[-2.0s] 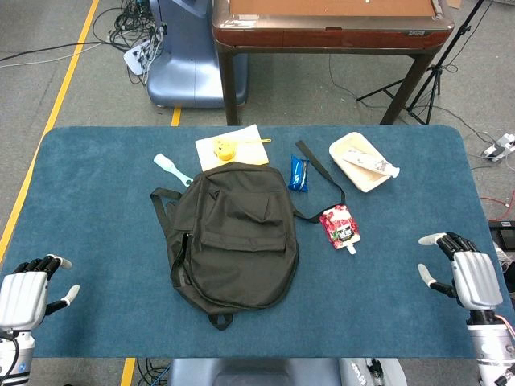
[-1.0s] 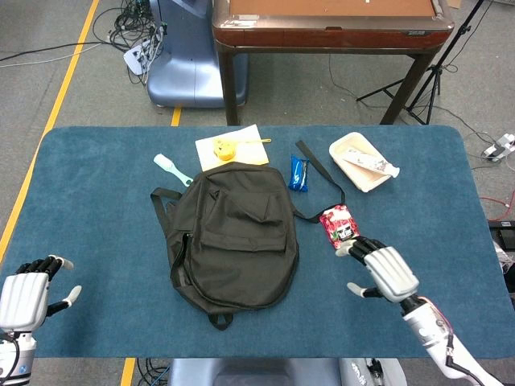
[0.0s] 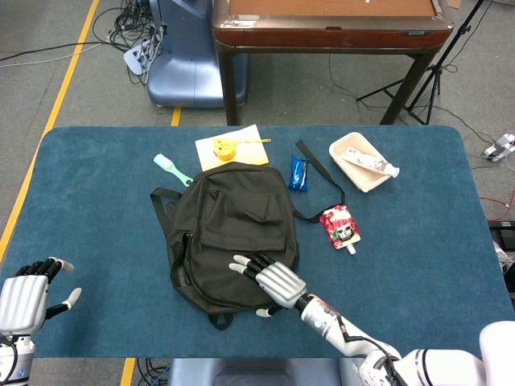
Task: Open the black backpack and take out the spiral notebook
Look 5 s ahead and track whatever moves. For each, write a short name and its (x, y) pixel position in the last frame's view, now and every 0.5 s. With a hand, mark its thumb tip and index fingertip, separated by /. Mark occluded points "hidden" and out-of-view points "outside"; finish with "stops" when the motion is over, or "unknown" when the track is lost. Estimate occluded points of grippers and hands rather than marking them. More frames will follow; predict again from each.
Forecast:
left hand: (80, 289)/(72, 269) (75, 292)/(68, 271) (75, 293)/(68, 272) (77, 293)/(69, 272) (79, 292)/(72, 271) (78, 287)/(71, 266) (111, 272)/(108, 250) (164, 280)/(168, 261) (192, 275)/(200, 257) (200, 273)/(218, 253) (206, 273)/(229, 254)
right hand: (257, 312)/(229, 265) (246, 313)/(218, 268) (247, 307)/(221, 262) (257, 305)/(233, 261) (263, 295)/(241, 254) (250, 277)/(243, 264) (250, 242)/(245, 226) (252, 211)/(247, 195) (256, 203)/(249, 187) (261, 202)/(252, 186) (262, 201)/(254, 185)

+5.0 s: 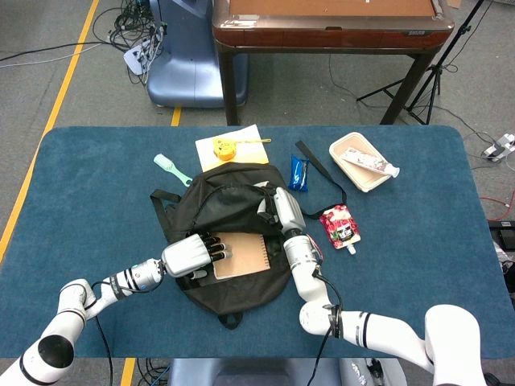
brown spiral notebook: (238, 249) (238, 249) (239, 249) (240, 247) (242, 244) (239, 244) (228, 250) (181, 252) (148, 225) (147, 201) (182, 204)
left hand: (206, 273)/(229, 254) (209, 272)/(234, 252) (211, 272)/(237, 250) (215, 270)/(236, 245) (220, 264)/(233, 245) (223, 261)/(229, 247) (216, 257)/(219, 244) (173, 240)/(173, 224) (138, 212)/(134, 196) (146, 187)/(142, 172) (182, 205)/(183, 190)
right hand: (262, 201)/(254, 185) (263, 201)/(255, 185) (264, 201)/(257, 185) (264, 201)/(258, 184) (265, 199)/(258, 183) (267, 198)/(261, 181) (271, 198)/(266, 182) (265, 213)/(253, 195) (253, 281)/(234, 231) (276, 277)/(259, 219) (298, 259)/(290, 197)

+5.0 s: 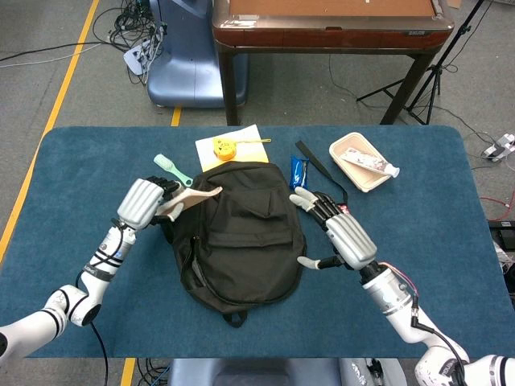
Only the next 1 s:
brown spiral notebook: (182, 204) (177, 216) (177, 216)
left hand: (182, 205)/(183, 190) (178, 245)/(183, 199) (108, 241)/(103, 200)
right hand: (298, 259)/(290, 197) (331, 244)/(331, 183) (385, 240)/(384, 202)

